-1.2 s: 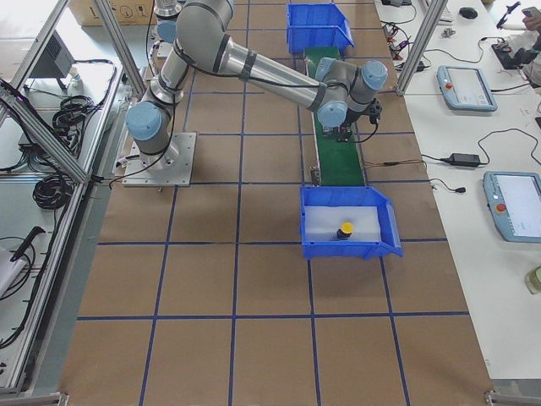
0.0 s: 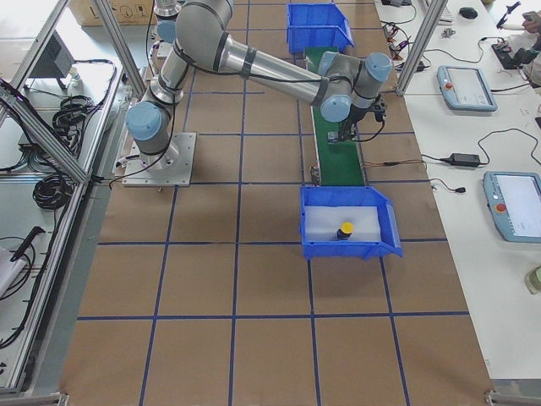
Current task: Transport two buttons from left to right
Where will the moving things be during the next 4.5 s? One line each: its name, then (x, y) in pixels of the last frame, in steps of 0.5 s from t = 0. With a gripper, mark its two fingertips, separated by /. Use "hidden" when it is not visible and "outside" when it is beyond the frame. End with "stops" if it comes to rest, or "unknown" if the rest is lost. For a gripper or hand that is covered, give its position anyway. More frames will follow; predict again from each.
red push button: (341, 136) (348, 169) (355, 200) (352, 214) stops
robot gripper: (345, 140)/(345, 134) (353, 173)/(353, 166) (361, 203)/(360, 197) (358, 218)/(357, 211) (365, 216)/(364, 208) (372, 208)/(369, 199) (360, 137)/(358, 128) (345, 107)/(344, 99) (328, 92)/(329, 85) (311, 78)/(313, 71)

